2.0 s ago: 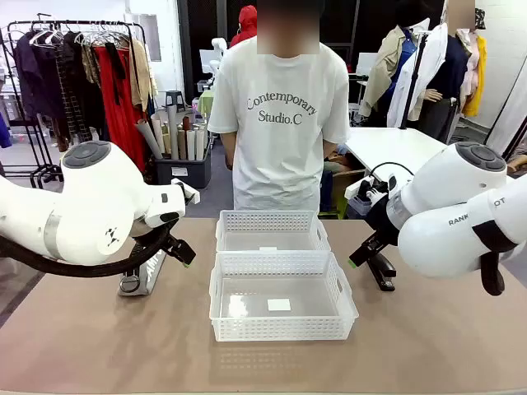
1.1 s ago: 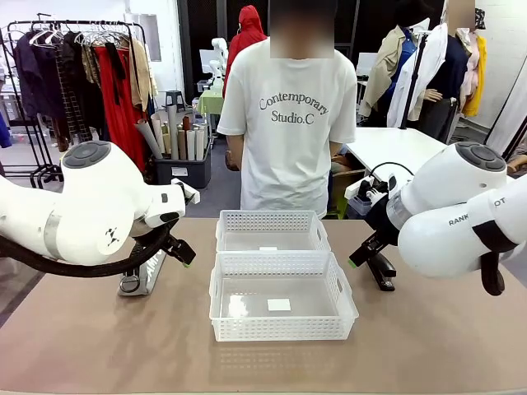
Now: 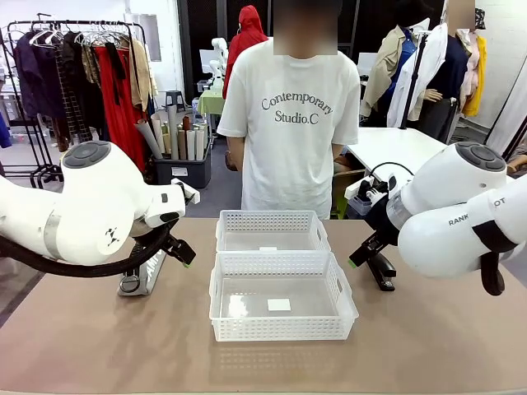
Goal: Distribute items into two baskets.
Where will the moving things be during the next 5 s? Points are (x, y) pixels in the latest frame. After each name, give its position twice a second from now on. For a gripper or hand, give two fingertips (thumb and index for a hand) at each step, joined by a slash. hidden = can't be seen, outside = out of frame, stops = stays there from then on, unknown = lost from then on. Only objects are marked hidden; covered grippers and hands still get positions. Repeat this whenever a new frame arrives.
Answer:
robot's left gripper: (188, 265)/(160, 248) (187, 266)/(160, 249) (195, 263)/(166, 250) (199, 243)/(171, 238) (198, 240)/(170, 240) (200, 241)/(173, 243) (199, 193)/(183, 219) (175, 147)/(173, 188) (165, 135)/(166, 177) (165, 137)/(166, 179) (150, 101)/(153, 150)
robot's right gripper: (375, 246)/(351, 263) (372, 248)/(348, 264) (351, 242)/(325, 249) (348, 221)/(324, 214) (350, 214)/(329, 199) (348, 215)/(327, 200) (339, 185)/(326, 155) (351, 160)/(343, 123) (375, 148)/(373, 108) (375, 149)/(372, 108) (383, 132)/(390, 86)

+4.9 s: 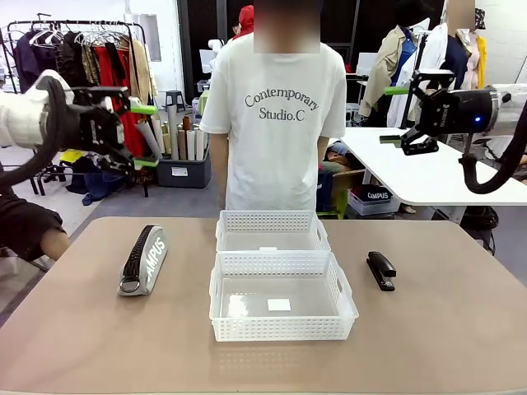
hand on the left: outside (222, 224)/(217, 232) (223, 225)/(217, 234) (229, 225)/(224, 233) (192, 176)/(175, 167) (191, 185)/(171, 185) (191, 194)/(166, 204) stops
robot's left gripper: (155, 112)/(156, 159) (137, 85)/(142, 135) (134, 77)/(139, 128) (134, 78)/(139, 128) (134, 78)/(139, 128) (134, 78)/(139, 128) (134, 78)/(139, 128) (137, 87)/(134, 135) (146, 130)/(120, 151) (144, 189)/(114, 187) (145, 196)/(116, 193)
robot's right gripper: (381, 138)/(386, 92) (390, 116)/(402, 67) (399, 118)/(410, 69) stops

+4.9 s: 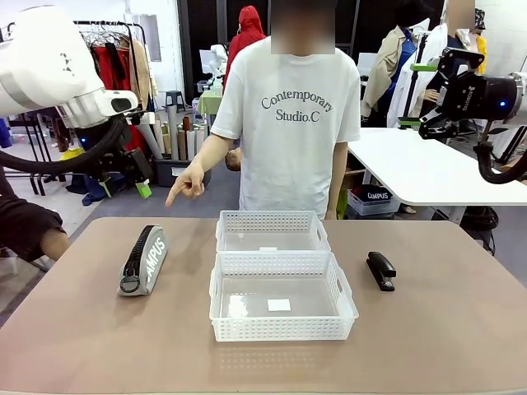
grey CAMPUS pencil case: (143, 261) (143, 261) (143, 261) (143, 261) (143, 261) (143, 261) (143, 261) (143, 262) (143, 261) (138, 227) (129, 171)
hand on the left: (192, 194)/(167, 207) (194, 193)/(168, 206) (195, 191)/(169, 204) (195, 192)/(169, 205) (194, 193)/(169, 206) (197, 194)/(172, 208) (200, 196)/(175, 209) (202, 197)/(176, 210) (237, 181)/(228, 186) (244, 212)/(236, 220) (240, 222)/(234, 230)
robot's left gripper: (145, 196)/(115, 194) (142, 202)/(113, 197) (143, 236)/(110, 224) (153, 259)/(118, 255) (158, 258)/(124, 254) (158, 259)/(124, 256) (158, 257)/(128, 252) (150, 255)/(136, 253) (142, 253)/(138, 252) (138, 219)/(133, 219) (130, 165)/(125, 165)

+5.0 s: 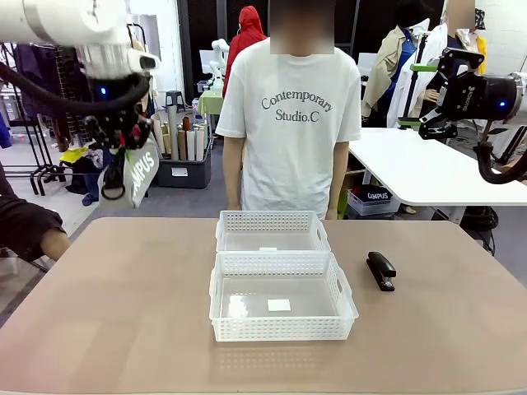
grey CAMPUS pencil case: (129, 171) (128, 158) (127, 145) (126, 135) (126, 135) (126, 135) (133, 132) (139, 129) (146, 127) (176, 128) (210, 136)
hand on the left: (240, 222)/(234, 230) (243, 218)/(236, 225) (246, 214)/(239, 221) (249, 197)/(244, 202) (254, 171)/(245, 181) (263, 213)/(247, 239) (264, 215)/(248, 242) (265, 216)/(249, 245) (266, 217)/(250, 248) stops
robot's left gripper: (130, 165)/(125, 165) (125, 125)/(120, 125) (126, 122)/(121, 122) (127, 123)/(121, 123) (127, 123)/(121, 123) (127, 123)/(121, 123) (127, 123)/(121, 123) (131, 123)/(126, 123) (143, 117)/(139, 116) (171, 116)/(169, 115) (207, 127)/(205, 125)

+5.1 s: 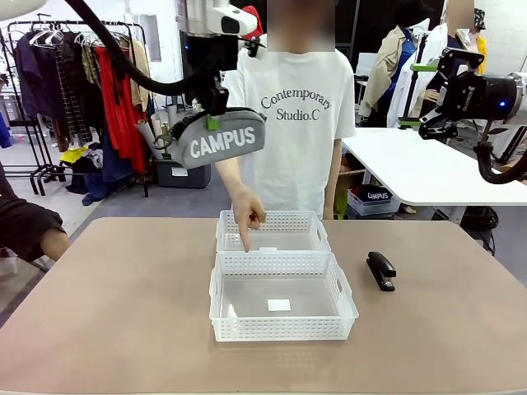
grey CAMPUS pencil case: (217, 138) (243, 150) (258, 166) (265, 178) (267, 180) (268, 181) (268, 181) (268, 181) (268, 181) (268, 181) (268, 188)
hand on the left: (263, 221)/(247, 251) (260, 223)/(244, 252) (245, 182)/(233, 199) outside outside outside outside outside outside outside outside
hand on the right: (321, 226)/(326, 235) (319, 219)/(325, 227) (313, 172)/(328, 181) (311, 164)/(336, 149) (309, 162)/(340, 142) (307, 160)/(341, 141) (304, 157)/(342, 139) (326, 179)/(339, 169) (317, 213)/(321, 233) (312, 222)/(314, 250) (313, 221)/(314, 248)
robot's left gripper: (215, 129)/(213, 127) (240, 142)/(238, 140) (253, 158)/(252, 156) (261, 171)/(261, 169) stops

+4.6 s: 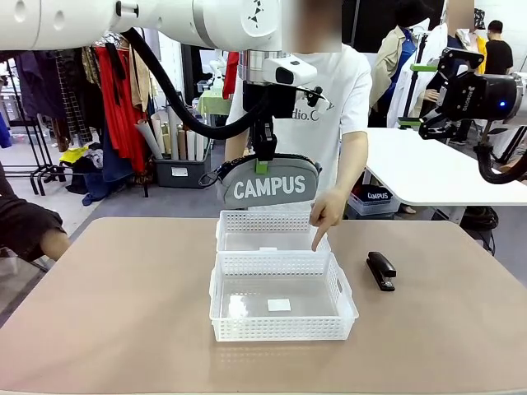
grey CAMPUS pencil case: (268, 181) (268, 190) (268, 199) (268, 207) (275, 241) (278, 271) (276, 290) (280, 292) (279, 304) stops
hand on the right: (312, 222)/(314, 250) (313, 220)/(314, 248) (314, 218)/(315, 246) (315, 216)/(315, 244) (314, 217)/(317, 244) (316, 218)/(319, 247) (319, 220)/(319, 249) (321, 216)/(324, 244) (333, 183)/(333, 190) outside outside
robot's left gripper: (263, 173)/(262, 171) (263, 173)/(262, 171) (265, 176)/(264, 174) (262, 198)/(262, 195) (272, 232)/(271, 229) (273, 264)/(274, 260) (271, 284)/(271, 281) (275, 285)/(275, 282) (278, 290)/(277, 276) (280, 289)/(279, 262) (281, 282)/(280, 254)

